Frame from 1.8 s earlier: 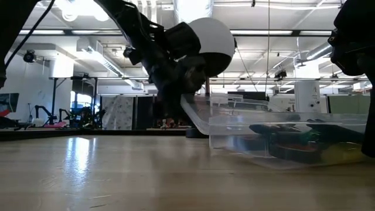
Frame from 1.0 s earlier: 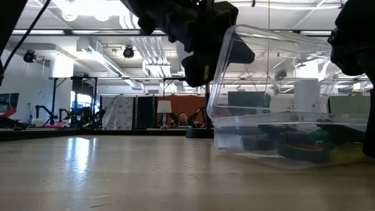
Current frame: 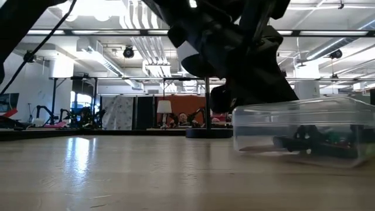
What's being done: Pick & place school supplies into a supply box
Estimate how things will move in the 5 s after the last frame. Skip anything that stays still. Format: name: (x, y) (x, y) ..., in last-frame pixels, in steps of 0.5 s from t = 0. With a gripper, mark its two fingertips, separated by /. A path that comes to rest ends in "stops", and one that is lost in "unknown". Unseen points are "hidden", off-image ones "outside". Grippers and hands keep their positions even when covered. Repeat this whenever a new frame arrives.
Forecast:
clear plastic supply box: (306, 131) (301, 131) (300, 131) (301, 131) (293, 131) (295, 132) (286, 130) (282, 130) (285, 131) (286, 131) (280, 131)
robot's left gripper: (290, 115)/(290, 115) (254, 143)/(254, 142) (274, 129)/(274, 129) (281, 129)/(281, 129) (279, 130)/(280, 129) (276, 133)/(277, 133) (276, 81)/(277, 81) (251, 124)/(251, 124) (256, 111)/(256, 110) (255, 112)/(255, 112) (253, 114)/(253, 114)
robot's right gripper: outside outside outside outside/(374, 104) (370, 123)/(371, 123) (335, 137)/(337, 136) (353, 118)/(359, 120) (330, 114)/(340, 118) (319, 128)/(329, 133) (313, 126)/(320, 130) (300, 124)/(305, 127)

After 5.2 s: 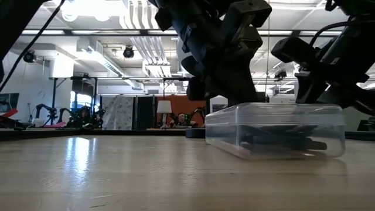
clear plastic supply box: (277, 131) (272, 131) (264, 130) (261, 130) (257, 130) stops
robot's left gripper: (250, 123)/(251, 123) (250, 127)/(250, 127) (253, 98)/(253, 98) outside outside (132, 24)/(132, 24) (105, 31)/(105, 31) (96, 40)/(96, 40) (98, 67)/(98, 67) (96, 95)/(96, 95) (90, 115)/(90, 115)
robot's right gripper: (292, 122)/(296, 125) (288, 140)/(293, 143) (307, 120)/(311, 122) (304, 50)/(305, 54) (315, 5)/(313, 12) (296, 23)/(294, 28) (294, 45)/(292, 49) (300, 48)/(298, 52) (299, 52)/(298, 55) stops

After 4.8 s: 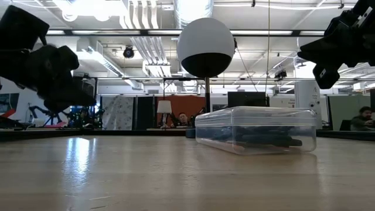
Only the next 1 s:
robot's left gripper: (93, 109)/(93, 108) (87, 122)/(87, 122) (86, 126)/(86, 125)

